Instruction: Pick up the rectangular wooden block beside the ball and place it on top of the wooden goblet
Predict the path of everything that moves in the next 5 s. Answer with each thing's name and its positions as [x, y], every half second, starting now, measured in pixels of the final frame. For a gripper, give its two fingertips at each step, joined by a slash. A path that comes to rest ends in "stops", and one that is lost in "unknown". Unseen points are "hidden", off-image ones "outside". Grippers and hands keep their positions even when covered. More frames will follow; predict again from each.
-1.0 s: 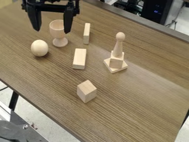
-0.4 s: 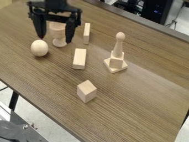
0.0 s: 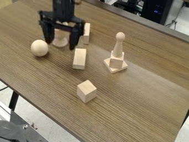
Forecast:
rectangular wooden block: [79, 59] [79, 59] [79, 59] [78, 58] [77, 59] [78, 54] [77, 41] [68, 24] [58, 16] [56, 19] [57, 22]
black robot gripper: [48, 44]/[72, 50] [56, 52]/[79, 56] [61, 55]/[84, 58] [66, 57]/[88, 61] [70, 61]/[87, 63] [71, 55]/[86, 58] [70, 43]/[86, 46] [61, 26]/[77, 28] [51, 18]/[67, 19] [49, 20]/[66, 22] [50, 22]/[69, 24]

